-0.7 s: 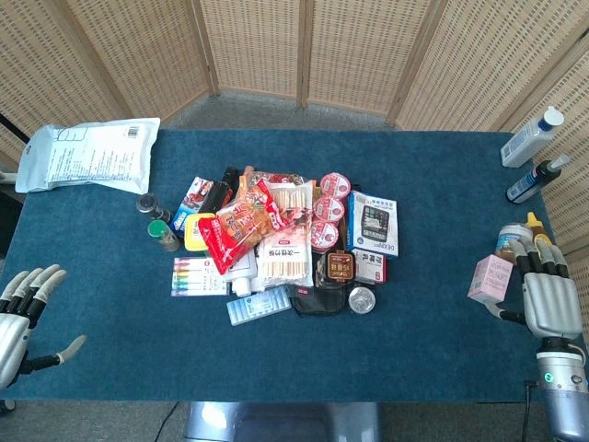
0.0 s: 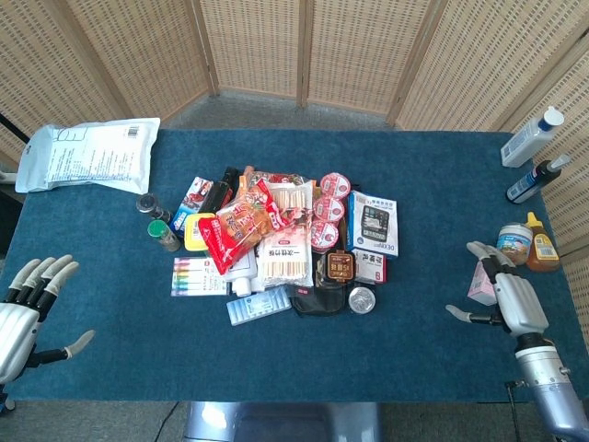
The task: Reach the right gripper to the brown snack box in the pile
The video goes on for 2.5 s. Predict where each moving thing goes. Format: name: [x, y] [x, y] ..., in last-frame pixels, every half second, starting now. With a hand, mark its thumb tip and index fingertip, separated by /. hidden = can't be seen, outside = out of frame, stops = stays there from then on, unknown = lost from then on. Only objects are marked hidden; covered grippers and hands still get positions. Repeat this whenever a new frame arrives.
left hand: [93, 332]/[77, 264] [86, 331]/[69, 263] [84, 331]/[66, 264] [81, 332]/[62, 264] [76, 333]/[55, 266] [71, 333]/[49, 267]
right hand: [447, 307]/[467, 245] [399, 310]/[408, 249] [369, 300]/[376, 239] [346, 293]/[349, 235] [344, 285]/[346, 230] [348, 276]/[349, 225]

